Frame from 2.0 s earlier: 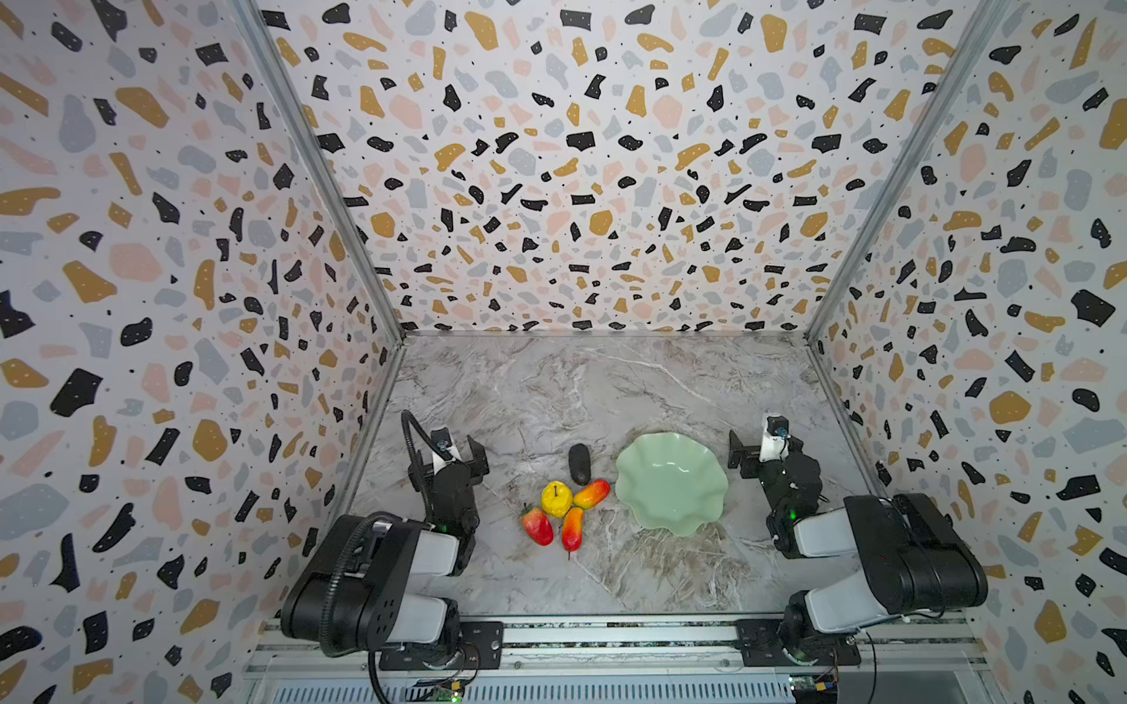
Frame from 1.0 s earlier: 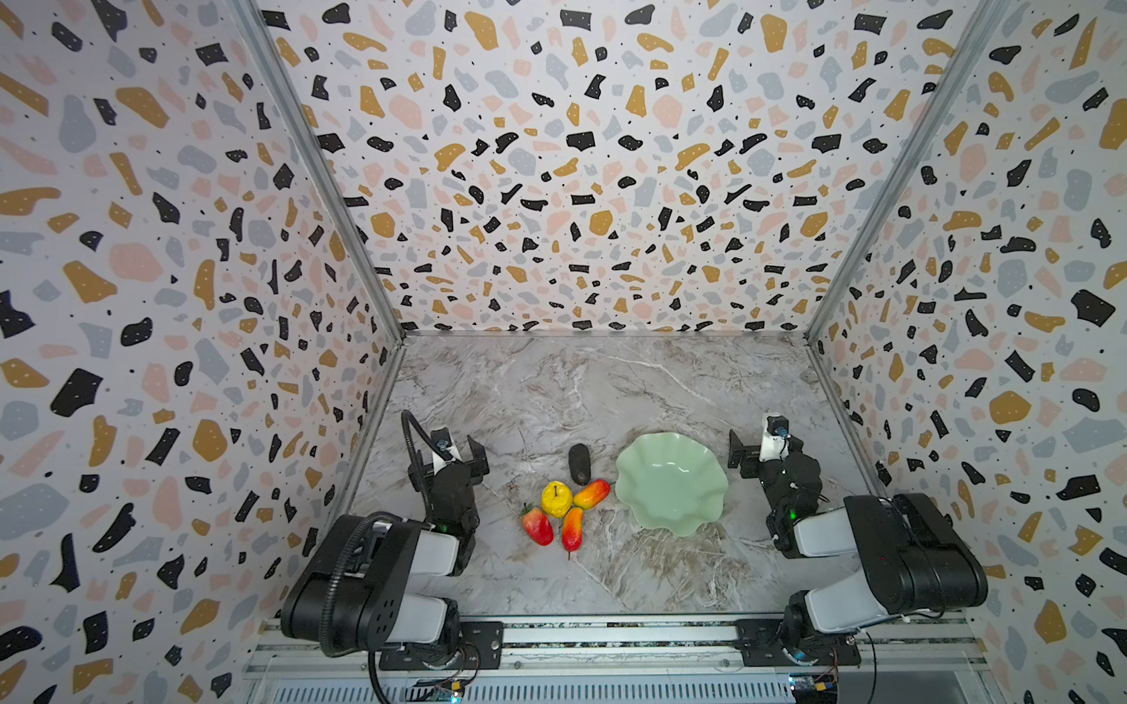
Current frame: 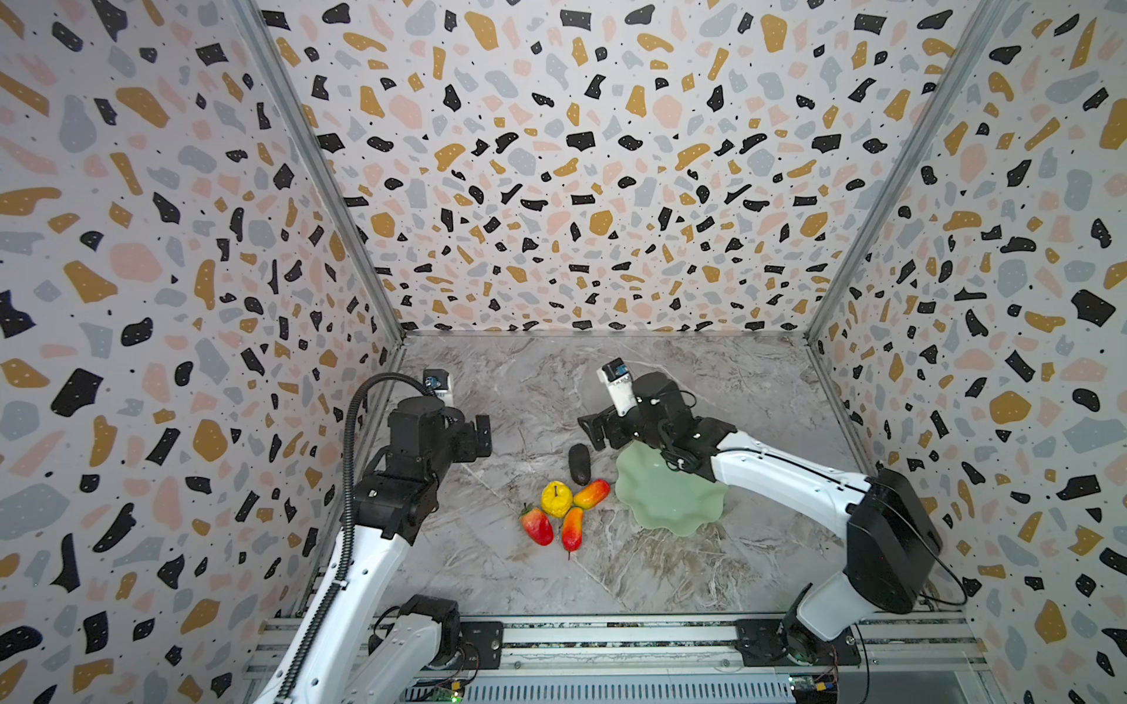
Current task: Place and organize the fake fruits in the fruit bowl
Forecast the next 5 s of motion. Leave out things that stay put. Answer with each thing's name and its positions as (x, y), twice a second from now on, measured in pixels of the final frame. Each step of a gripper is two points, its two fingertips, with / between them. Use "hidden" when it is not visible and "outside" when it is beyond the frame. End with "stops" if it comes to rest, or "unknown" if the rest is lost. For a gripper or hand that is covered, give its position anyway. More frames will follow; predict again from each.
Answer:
dark avocado: (579, 463) (579, 463) (579, 463) (578, 458) (582, 434) (655, 444) (671, 474) (667, 479) (666, 480) hidden hidden
right gripper: (579, 421)/(620, 410) (560, 460)/(594, 454) (566, 470)/(594, 463) (570, 467)/(591, 460) (573, 443)/(594, 436) (646, 453)/(667, 446) (661, 482)/(682, 475) (654, 485)/(677, 478) (632, 479)/(669, 472) (561, 506)/(584, 488) (548, 511)/(571, 492)

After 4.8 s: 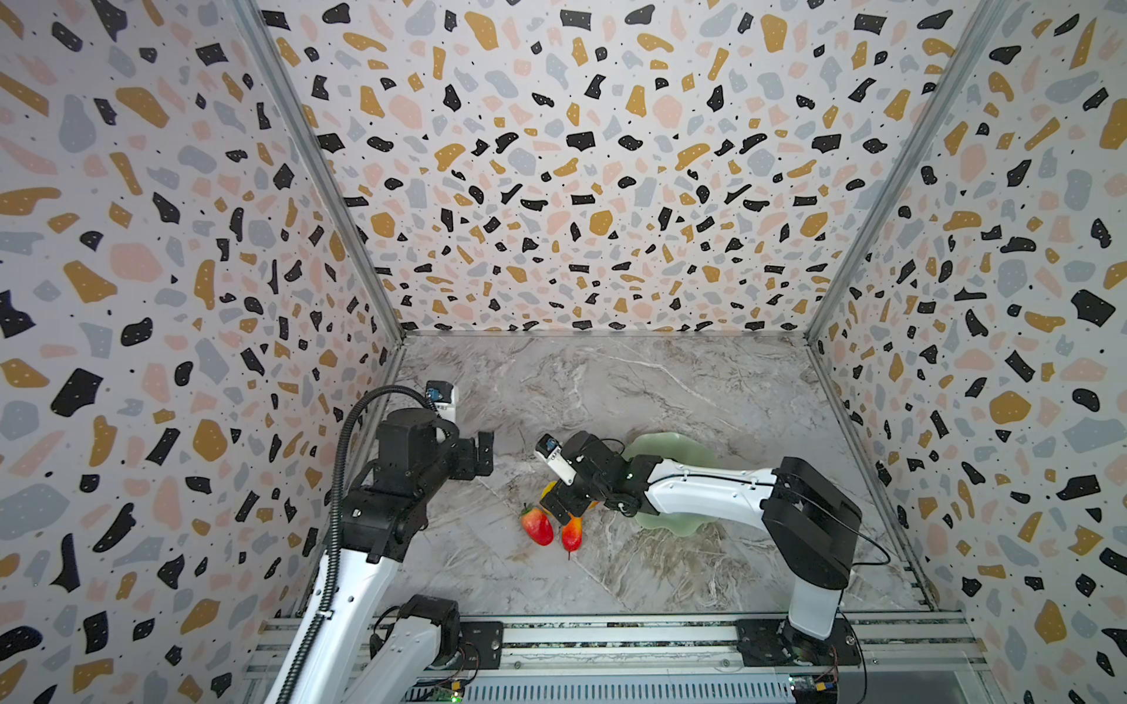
yellow apple: (557, 498) (557, 496) (565, 473) (604, 451) (639, 464) (645, 472) (646, 474) (647, 476) hidden (648, 477) (648, 477)
right gripper: (548, 512)/(572, 493) (548, 509)/(570, 492) (557, 486)/(578, 469) (598, 466)/(619, 448) (633, 478)/(655, 460) (637, 485)/(660, 469) (635, 485)/(662, 470) (635, 485)/(666, 470) (610, 493)/(641, 476) (557, 529)/(585, 507) (528, 546)/(553, 524)

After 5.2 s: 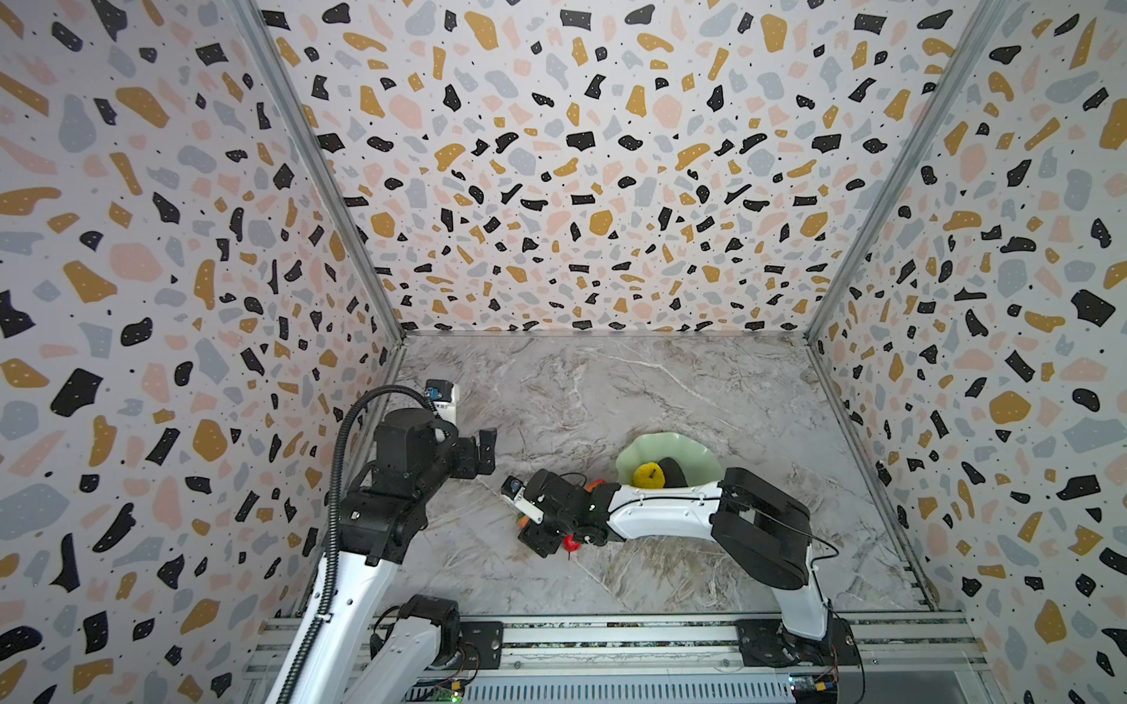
red strawberry: (534, 526) (541, 516) (678, 451) (692, 463) (694, 466) hidden hidden hidden hidden hidden hidden
right gripper: (525, 542)/(548, 523) (537, 530)/(557, 512) (667, 472)/(694, 463) (681, 477)/(706, 470) (669, 480)/(708, 472) (621, 497)/(632, 470) (598, 506)/(597, 476) (599, 517)/(592, 486) (592, 509)/(590, 482) stops

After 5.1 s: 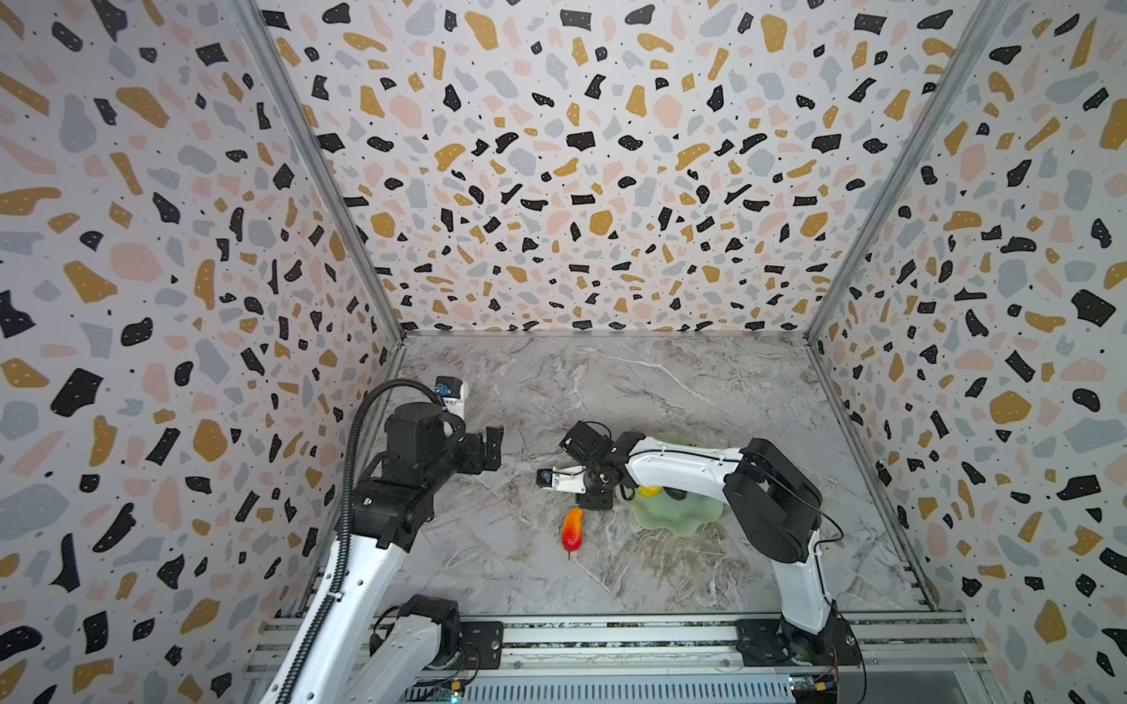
red-orange mango: hidden (620, 472) (641, 495) (656, 507) (659, 507) (661, 507) (664, 507) hidden hidden hidden (664, 507)
red-orange mango: (572, 530) (572, 530) (572, 530) (572, 530) (572, 530) (572, 530) (572, 530) (572, 530) hidden (563, 528) (625, 477)
right gripper: (586, 507)/(586, 486) (609, 492)/(610, 470) (643, 511)/(645, 487) (655, 523)/(657, 498) (656, 523)/(658, 497) (640, 525)/(649, 494) (602, 533)/(619, 506) (558, 543)/(585, 524) (556, 549)/(586, 531) (562, 548)/(582, 527) (628, 504)/(649, 483)

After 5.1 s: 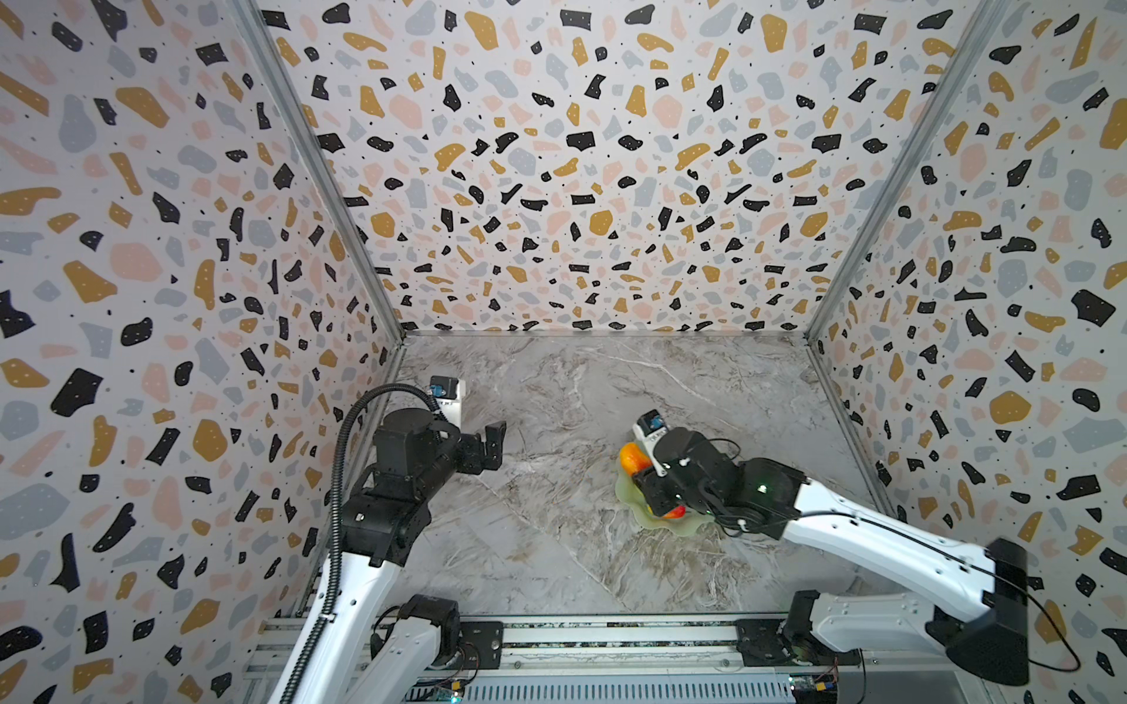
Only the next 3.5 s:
red-orange mango: (641, 465) (695, 493) (700, 491) (697, 500) stops
left gripper: (468, 424)/(502, 421) (475, 422)/(512, 419) (477, 422)/(516, 419) (477, 422)/(516, 421) (462, 421)/(504, 417) (440, 419)/(488, 412) (415, 461)/(469, 445) (417, 451)/(470, 435)
right gripper: (645, 493)/(666, 472) (695, 518)/(717, 506) (697, 510)/(718, 501) (691, 517)/(717, 507) (716, 467)/(760, 463) (755, 398)/(815, 403) (740, 438)/(799, 444) (741, 429)/(799, 436)

